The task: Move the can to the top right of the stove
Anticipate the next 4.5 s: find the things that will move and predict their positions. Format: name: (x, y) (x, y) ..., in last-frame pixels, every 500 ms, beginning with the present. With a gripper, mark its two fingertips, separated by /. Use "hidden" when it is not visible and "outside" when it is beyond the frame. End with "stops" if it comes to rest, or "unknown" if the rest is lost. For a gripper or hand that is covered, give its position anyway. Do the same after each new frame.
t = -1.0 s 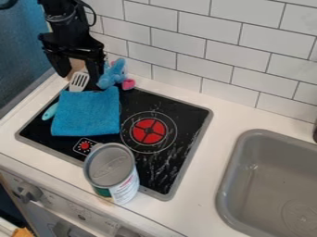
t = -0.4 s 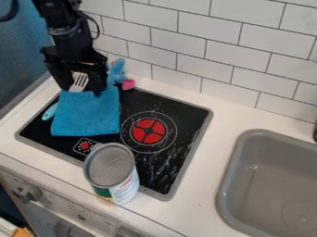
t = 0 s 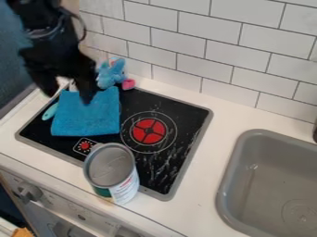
tin can with printed label: (112, 173) (112, 173) (112, 173) (114, 169) (117, 164) (126, 145) (142, 128) (163, 112) (181, 101) (182, 101)
black robot gripper: (51, 95)/(87, 103) (43, 142)/(83, 156) (49, 187)/(87, 210) (56, 184)/(93, 206) (64, 182)/(100, 202) (84, 164)/(120, 180) (108, 145)/(144, 159) (132, 130)/(167, 143) (155, 117)/(188, 129) (150, 117)/(183, 129)

